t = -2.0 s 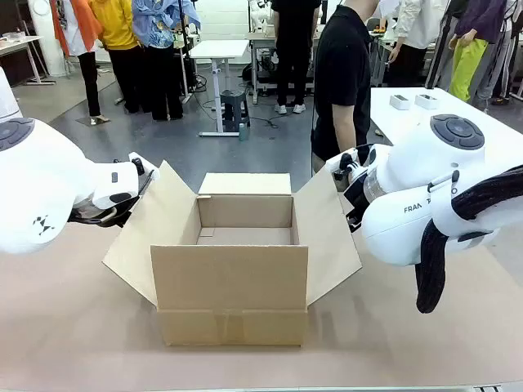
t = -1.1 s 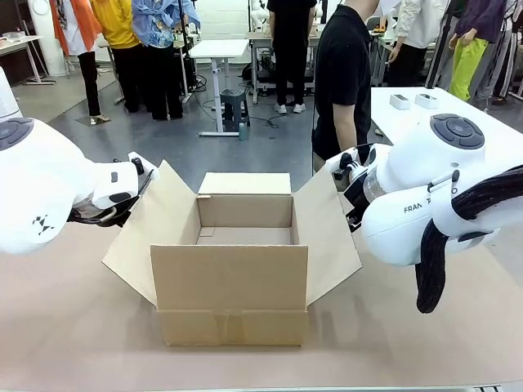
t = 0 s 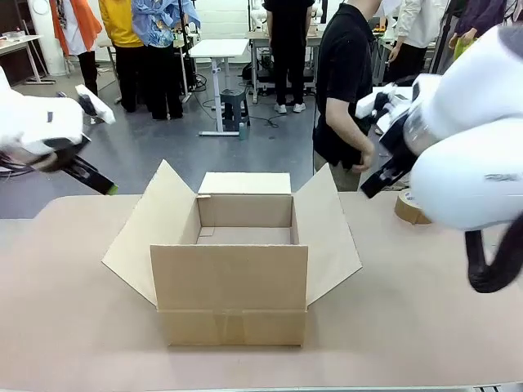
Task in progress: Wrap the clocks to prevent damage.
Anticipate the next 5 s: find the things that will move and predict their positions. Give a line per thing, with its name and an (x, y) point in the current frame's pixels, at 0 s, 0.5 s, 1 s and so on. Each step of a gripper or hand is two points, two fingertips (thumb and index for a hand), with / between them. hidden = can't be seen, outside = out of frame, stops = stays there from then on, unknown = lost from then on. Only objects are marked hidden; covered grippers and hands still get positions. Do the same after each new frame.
small white clock: hidden hidden hidden hidden (403, 103) (418, 111) (433, 119) (443, 124) (444, 124) hidden hidden
small white clock: hidden hidden hidden hidden (447, 104) (451, 112) (455, 120) (458, 125) (458, 125) hidden hidden
hand on the left: (362, 164)/(353, 170) outside outside outside (455, 101)/(462, 101) (451, 110)/(457, 110) (448, 119)/(452, 119) (444, 124)/(448, 125) (440, 125)/(445, 127) (478, 135)/(480, 138) (515, 144)/(515, 149)
hand on the right: outside outside outside outside (393, 104)/(403, 97) (410, 109)/(421, 104) (427, 114)/(439, 111) (437, 117)/(452, 115) (438, 117)/(457, 114) outside outside
robot's left gripper: (112, 190)/(84, 168) (67, 169)/(37, 144) (76, 175)/(48, 150) (69, 166)/(70, 147) (37, 159)/(54, 141) (21, 151)/(38, 134) (22, 153)/(38, 137) (28, 155)/(40, 143) (27, 156)/(34, 149) (33, 152)/(33, 152) (50, 140)/(50, 140)
robot's right gripper: (399, 168)/(367, 192) (431, 145)/(390, 178) (425, 148)/(386, 178) (436, 131)/(417, 148) (467, 140)/(457, 156) (477, 147)/(476, 168) (482, 147)/(480, 167) (475, 155)/(474, 161) (473, 163)/(473, 166) (474, 167)/(474, 167) (427, 161)/(427, 161)

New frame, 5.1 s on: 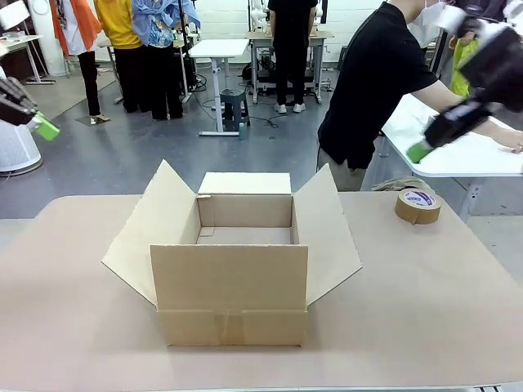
bubble wrap sheet: (458, 131) (475, 116) (463, 105) hidden hidden hidden hidden hidden hidden (408, 94) (420, 103)
hand on the left: (521, 146)/(521, 151) (521, 119)/(521, 124) (505, 101)/(511, 104) outside outside outside outside outside outside outside outside
hand on the right: outside outside (448, 83)/(455, 79) outside outside outside outside outside outside (408, 82)/(414, 79) (430, 93)/(434, 101)
robot's left gripper: (58, 135)/(58, 135) (107, 150)/(107, 150) (131, 159)/(131, 159) (131, 159)/(130, 159) (148, 187)/(148, 186) (161, 201)/(161, 201) (169, 212)/(169, 212) (162, 219)/(162, 219) (164, 227)/(163, 227) (163, 235)/(163, 235) (165, 237)/(165, 237)
robot's right gripper: (404, 159)/(404, 159) (331, 181)/(331, 181) (331, 185)/(330, 185) (328, 185)/(328, 186) (311, 202)/(311, 202) (310, 208)/(310, 208) (318, 215)/(318, 215) (330, 226)/(329, 226) (332, 238)/(332, 238) (335, 243)/(335, 243) (336, 243)/(336, 243)

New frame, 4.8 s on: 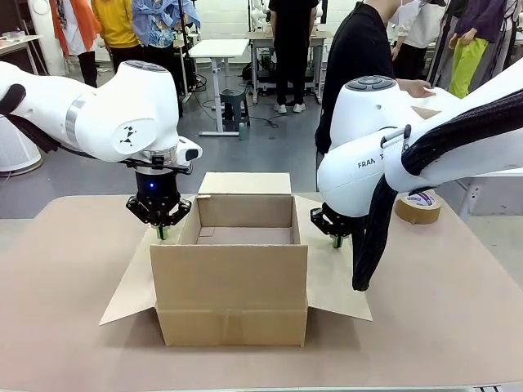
bubble wrap sheet: (419, 100) (420, 108) hidden hidden hidden hidden hidden hidden hidden (413, 109) (415, 107)
hand on the right: (430, 87)/(435, 94) (430, 102)/(434, 111) outside outside outside (435, 106)/(447, 105) (435, 106)/(447, 106) (431, 108)/(443, 108) outside (410, 105)/(418, 106) (411, 104)/(420, 102)

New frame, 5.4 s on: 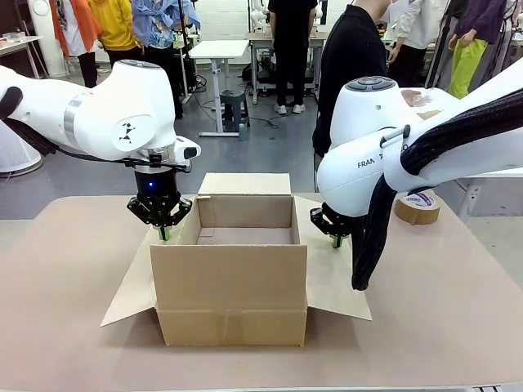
hand on the right: (413, 103)/(422, 97) (428, 104)/(440, 103) outside outside outside outside outside outside outside outside outside

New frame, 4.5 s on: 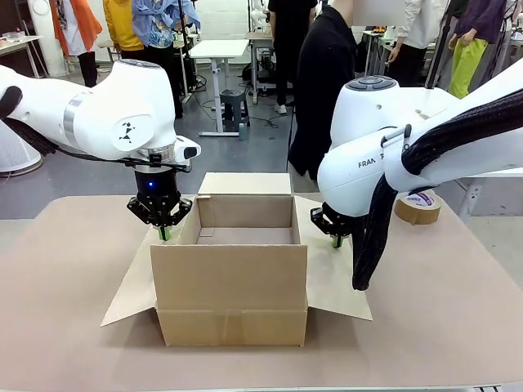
bubble wrap sheet: hidden hidden (332, 142) (292, 140) (260, 153) (253, 189) (247, 224) (244, 238) stops
hand on the left: outside outside (317, 127)/(315, 140) (270, 125)/(264, 139) (238, 130)/(232, 144) (230, 149)/(224, 166) (222, 168)/(216, 187) (203, 183)/(201, 193) (204, 187)/(202, 196) (205, 190)/(203, 200) (209, 187)/(208, 196)
hand on the right: outside outside outside outside (280, 125)/(286, 133) (275, 140)/(281, 150) (269, 156)/(276, 168) (297, 185)/(305, 195) (300, 188)/(307, 198) (303, 191)/(308, 200) (292, 178)/(290, 182)
robot's left gripper: (165, 237)/(165, 237) (165, 237)/(165, 237) (165, 237)/(165, 237) (165, 237)/(165, 237) (165, 237)/(165, 237) (165, 237)/(165, 237) (165, 237)/(165, 237) (165, 237)/(165, 237) (165, 207)/(165, 207) (118, 186)/(118, 186) (68, 186)/(68, 185)
robot's right gripper: (337, 243)/(337, 243) (337, 243)/(337, 243) (337, 243)/(337, 243) (337, 243)/(337, 243) (337, 243)/(337, 243) (337, 243)/(337, 243) (337, 243)/(337, 243) (337, 243)/(337, 243) (344, 214)/(343, 214) (395, 204)/(395, 204) (437, 200)/(436, 200)

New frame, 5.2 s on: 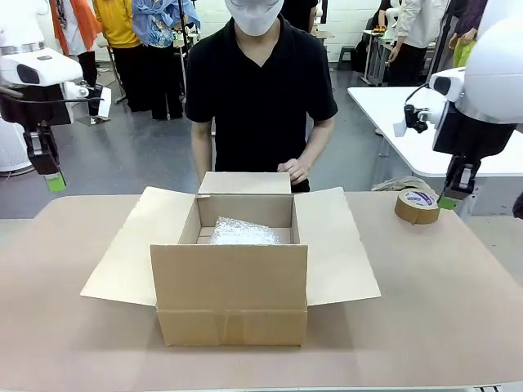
hand on the left: (211, 183)/(211, 192) (208, 167)/(212, 176) (217, 184)/(206, 193) (222, 205)/(203, 220) (225, 229)/(201, 252) (225, 236)/(202, 260) (224, 238)/(202, 261) stops
hand on the right: (284, 167)/(278, 170) (284, 167)/(275, 167) (263, 185)/(261, 195) (255, 193)/(254, 205) (254, 193)/(254, 202) (293, 190)/(300, 195) (302, 192)/(306, 199) (302, 193)/(305, 201) (310, 193)/(313, 202) (313, 194)/(316, 203) (314, 194)/(316, 203)
robot's right gripper: (446, 205)/(446, 206) (444, 212)/(444, 213) (447, 210)/(447, 210) (447, 210)/(447, 210) (447, 210)/(447, 210) (447, 210)/(447, 210) (447, 210)/(447, 210) (440, 212)/(440, 212) (416, 222)/(416, 222) (412, 224)/(413, 224) (405, 235)/(405, 236)

